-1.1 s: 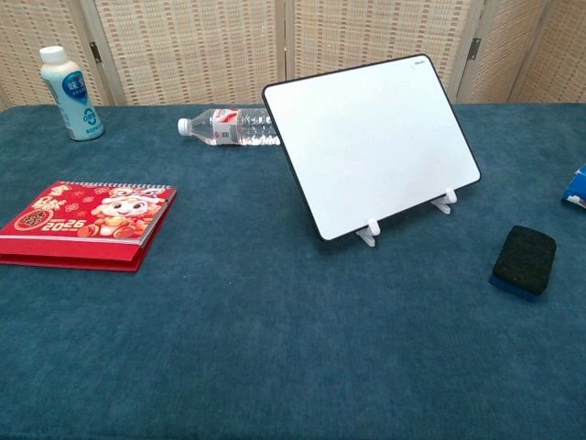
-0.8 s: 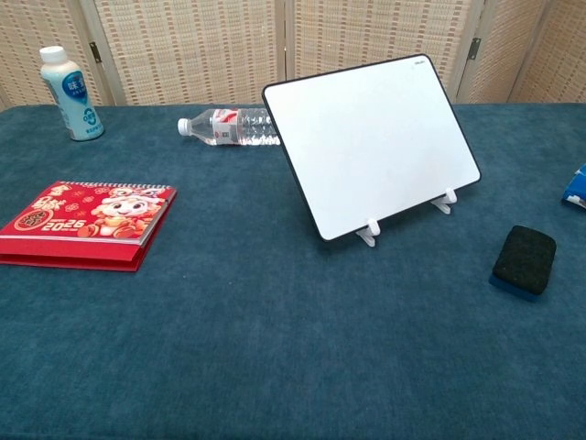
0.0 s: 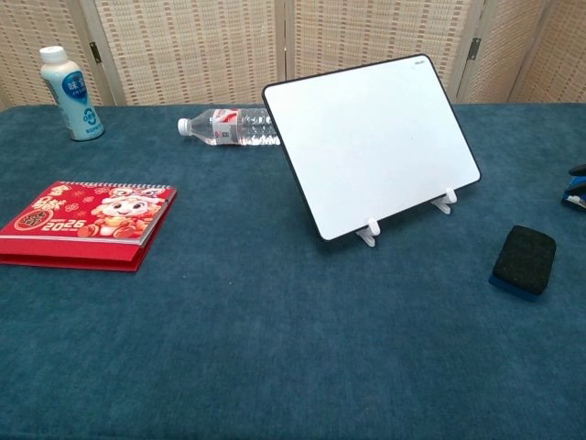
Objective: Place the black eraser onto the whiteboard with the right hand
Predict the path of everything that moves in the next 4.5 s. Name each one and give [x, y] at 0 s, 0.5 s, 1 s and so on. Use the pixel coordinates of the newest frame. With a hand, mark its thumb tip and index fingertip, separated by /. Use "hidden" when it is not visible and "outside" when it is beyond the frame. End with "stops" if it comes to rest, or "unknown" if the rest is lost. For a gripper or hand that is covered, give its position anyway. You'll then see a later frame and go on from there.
black eraser with blue base: [524, 262] [524, 262] [524, 262] [536, 266] [525, 195] [477, 137] [420, 118] [414, 126] stops
right robot hand: [584, 247]/[565, 192] [584, 276]/[508, 225] [569, 281]/[487, 232] [561, 276]/[515, 249] [547, 208]/[510, 174] [494, 152]/[469, 115] [433, 133]/[413, 94] [434, 138]/[402, 76] [468, 138]/[435, 44] [551, 155]/[533, 34]

